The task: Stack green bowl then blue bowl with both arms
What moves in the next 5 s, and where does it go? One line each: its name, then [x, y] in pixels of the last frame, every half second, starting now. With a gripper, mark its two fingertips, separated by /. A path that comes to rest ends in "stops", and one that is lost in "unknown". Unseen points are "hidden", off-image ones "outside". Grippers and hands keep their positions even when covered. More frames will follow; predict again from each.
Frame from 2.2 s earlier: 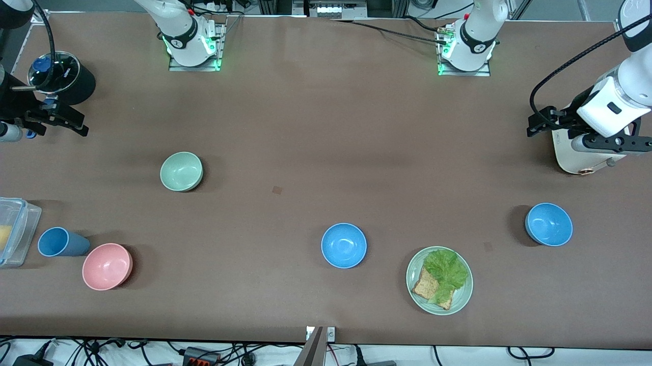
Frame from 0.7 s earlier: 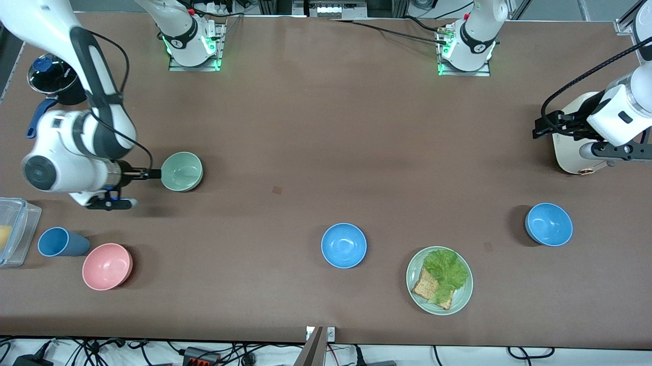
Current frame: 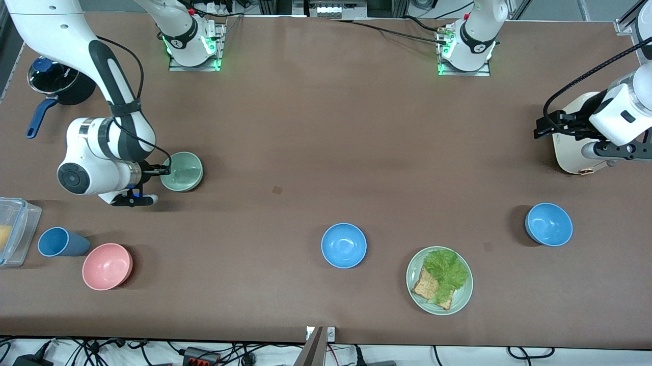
green bowl: [181, 172] [209, 167] [252, 161] [317, 149] [336, 145] [336, 145] [336, 145] [336, 145] [336, 145] [336, 145] hidden
blue bowl: [549, 225] [549, 225] [549, 225] [549, 225] [549, 225] [549, 225] [546, 223] [540, 213] [516, 190] [445, 170] [402, 162]
robot's left gripper: [536, 135]/[573, 137] [553, 141]/[589, 140] [569, 161]/[604, 156] [567, 201]/[597, 195] [555, 218]/[582, 214] [553, 224]/[573, 221] [564, 225]/[568, 225] [563, 216]/[564, 216] [539, 193]/[541, 193] [467, 165]/[468, 165] [389, 157]/[391, 156]
robot's right gripper: [156, 169]/[168, 168] [170, 171]/[172, 171] [228, 166]/[229, 166] [294, 151]/[295, 151] [316, 145]/[317, 145] [305, 154]/[317, 153] [218, 174]/[251, 176] [135, 181]/[171, 186] [67, 188]/[104, 195] [14, 176]/[55, 178] [26, 164]/[66, 165]

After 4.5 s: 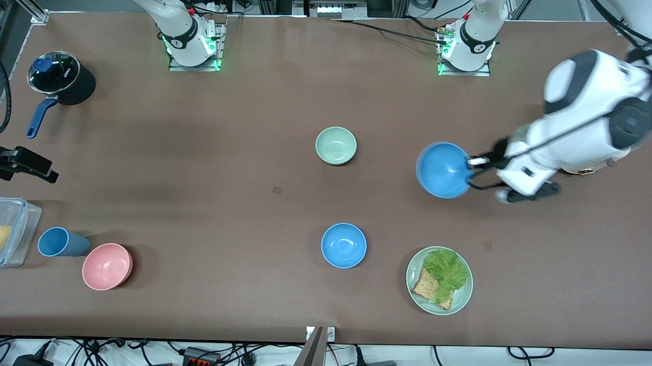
blue bowl: [444, 170] [402, 162] [359, 153] [335, 148] [339, 147] [340, 147] [337, 146] stops
robot's left gripper: [466, 165]/[468, 165] [389, 157]/[390, 156] [351, 145]/[352, 144] [353, 138]/[354, 138] [360, 141]/[362, 140] [360, 141]/[361, 141] [356, 137]/[357, 137] [357, 140]/[361, 139] [374, 148]/[379, 146] [440, 169]/[447, 167] [500, 157]/[525, 156]
robot's right gripper: [14, 176]/[55, 178] [26, 164]/[66, 165] [38, 141]/[77, 142] [46, 136]/[84, 137] [46, 134]/[85, 134] stops

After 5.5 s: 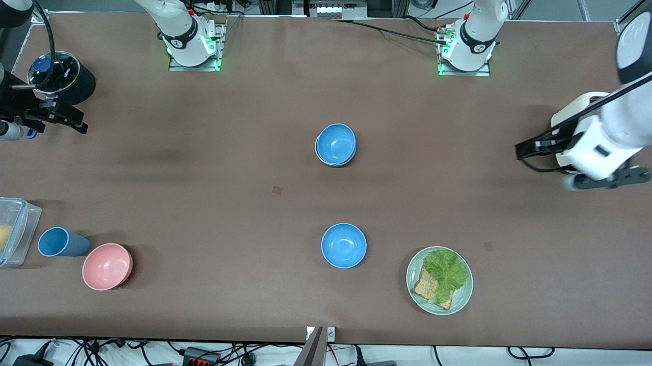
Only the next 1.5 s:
robot's left gripper: [518, 155]/[558, 151] [548, 138]/[588, 133] [541, 137]/[581, 135] [542, 137]/[582, 136]

